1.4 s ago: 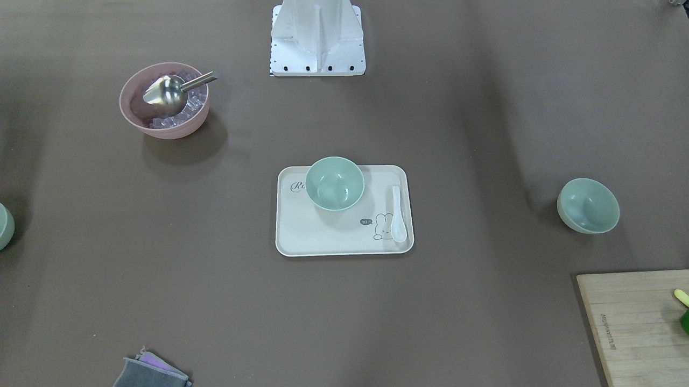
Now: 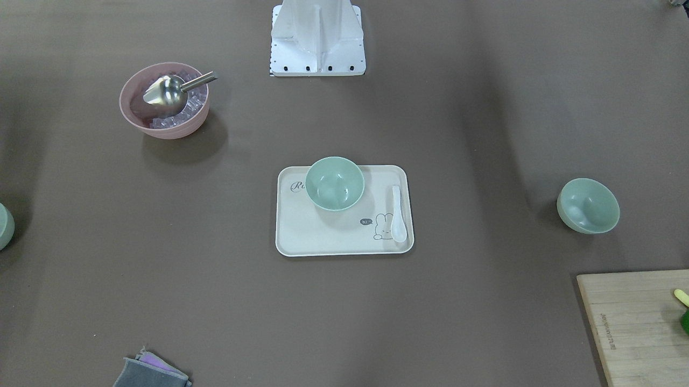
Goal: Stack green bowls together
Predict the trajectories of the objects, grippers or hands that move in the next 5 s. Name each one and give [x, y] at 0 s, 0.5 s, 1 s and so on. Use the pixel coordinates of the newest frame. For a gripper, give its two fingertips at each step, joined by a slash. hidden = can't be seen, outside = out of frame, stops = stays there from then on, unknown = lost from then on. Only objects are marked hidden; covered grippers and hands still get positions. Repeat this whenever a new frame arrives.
green bowl: [0, 227] [0, 227] [0, 227] [0, 227] [3, 227] [29, 228] [55, 228] [84, 228] [185, 203] [234, 184] [280, 166]
green bowl: [588, 206] [588, 206] [588, 206] [588, 206] [588, 206] [588, 206] [588, 206] [588, 206] [588, 206] [581, 204] [574, 201]
robot's left gripper: outside outside outside outside outside outside outside/[677, 132] [667, 164]/[631, 164] [639, 188]/[607, 189] [625, 200]/[601, 201] [603, 203]/[602, 203]
robot's right gripper: outside outside outside outside outside outside outside [57, 231]/[55, 231] [159, 204]/[157, 204] [220, 184]/[218, 184] [261, 168]/[260, 168]

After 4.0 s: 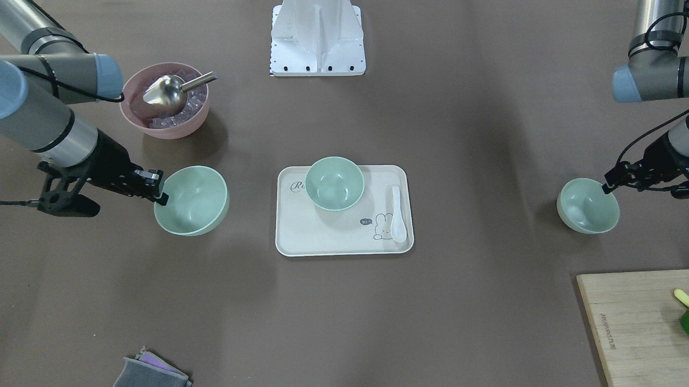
green bowl: [192, 201] [238, 183] [284, 165] [316, 159] [336, 166] [336, 175] stops
green bowl: [588, 206] [580, 204] [573, 201] [562, 195] [548, 186] [502, 183] [435, 177] [352, 166] [343, 169] [334, 172] [331, 173]
robot's left gripper: [637, 189]/[606, 190] [624, 201]/[600, 202] [602, 203]/[600, 203] [582, 194]/[581, 194] [571, 185]/[570, 185] [549, 180]/[548, 180] [451, 177]/[450, 177] [379, 162]/[377, 163] [359, 154]/[358, 154] [355, 157]/[354, 157] [370, 161]/[348, 162]
robot's right gripper: [164, 202]/[163, 202] [223, 183]/[221, 183] [264, 166]/[263, 166] [297, 155]/[295, 155] [311, 166]/[309, 166] [319, 167]/[301, 166] [277, 167]/[242, 163] [165, 190]/[128, 189] [108, 193]/[70, 194] stops

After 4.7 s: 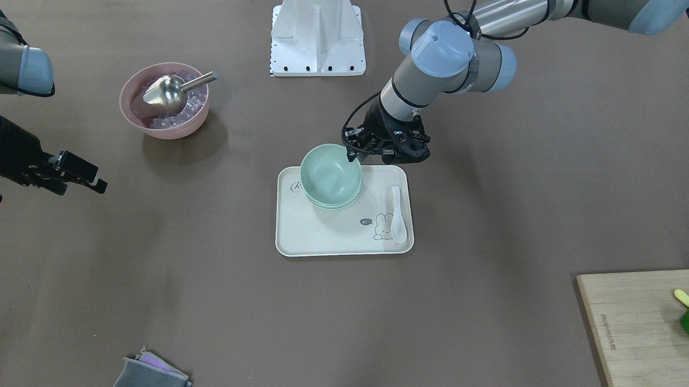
robot's left gripper: [357, 158]/[353, 158] [386, 165]/[353, 167] [480, 178]/[444, 175] [622, 158]/[583, 147] outside/[675, 120] outside outside outside outside outside outside
robot's right gripper: [105, 190]/[68, 191] [99, 190]/[62, 191] [42, 188]/[2, 193] outside outside outside outside outside stops

